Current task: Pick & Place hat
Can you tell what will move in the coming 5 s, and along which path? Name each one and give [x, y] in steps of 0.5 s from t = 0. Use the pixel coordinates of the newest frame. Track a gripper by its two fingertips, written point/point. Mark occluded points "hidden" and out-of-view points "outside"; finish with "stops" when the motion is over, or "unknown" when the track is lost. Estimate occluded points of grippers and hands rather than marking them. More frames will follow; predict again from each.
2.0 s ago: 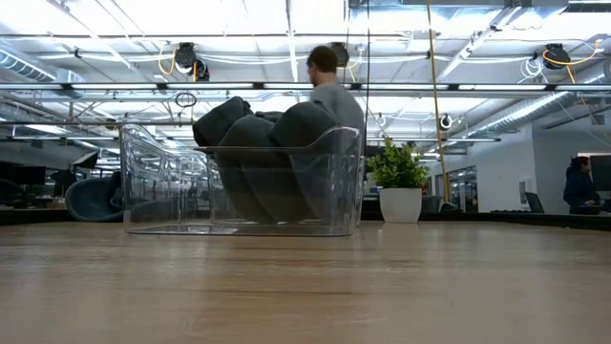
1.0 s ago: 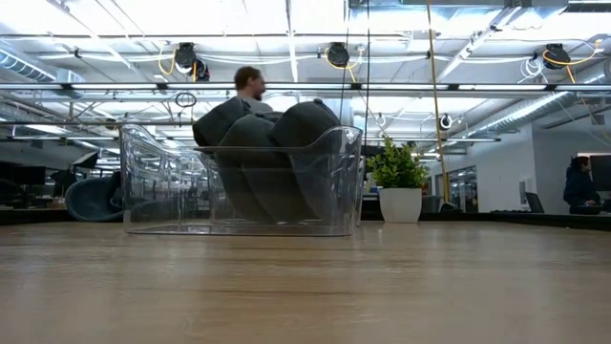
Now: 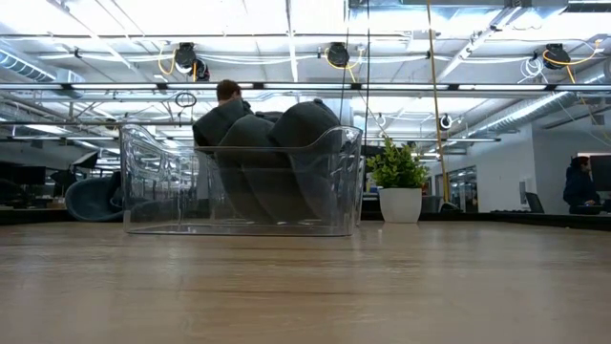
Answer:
dark navy baseball cap: hidden hidden hidden [568, 113] [505, 70] [406, 24] [311, 8] hidden hidden hidden hidden
robot's right gripper: outside outside outside outside [526, 27]/[526, 27] outside outside outside outside outside outside

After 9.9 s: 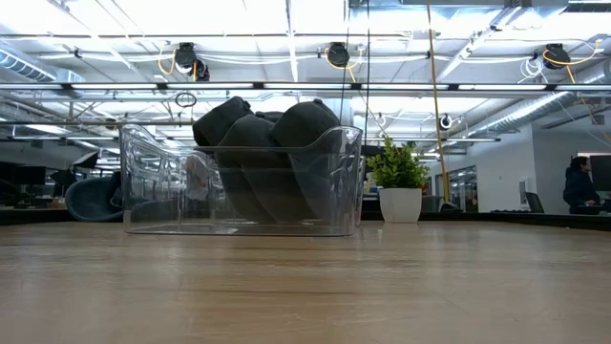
dark navy baseball cap: hidden hidden hidden [320, 17] [319, 49] [295, 46] [304, 55] [317, 68] [327, 81] [325, 96] [316, 110]
robot's right gripper: outside outside outside outside outside outside outside [320, 15]/[320, 15] [318, 22]/[318, 22] [322, 44]/[322, 44] [330, 74]/[330, 74]

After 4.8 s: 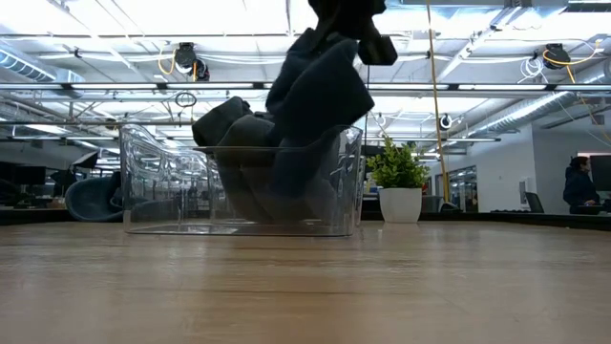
dark navy baseball cap: [316, 107] [315, 115] [318, 121] [321, 126] stops
robot's left gripper: outside outside outside outside outside outside outside [100, 10]/outside [68, 45]/[73, 15] outside outside
robot's right gripper: [322, 64]/[322, 64] [309, 45]/[309, 45] [323, 70]/[326, 73] [327, 27]/[342, 54] outside outside outside outside outside outside outside

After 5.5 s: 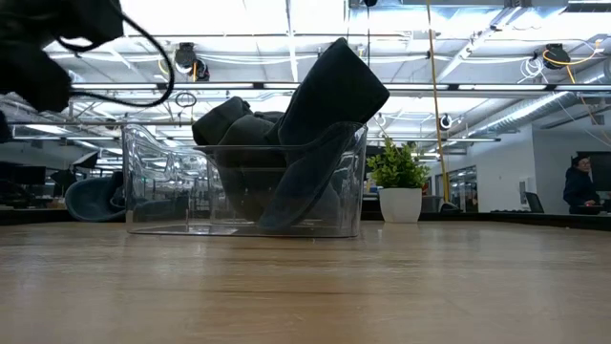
dark navy baseball cap: hidden hidden hidden hidden [78, 41] [145, 27] [216, 11] hidden hidden hidden hidden
robot's right gripper: outside outside outside outside outside outside outside outside/[300, 7] outside outside outside

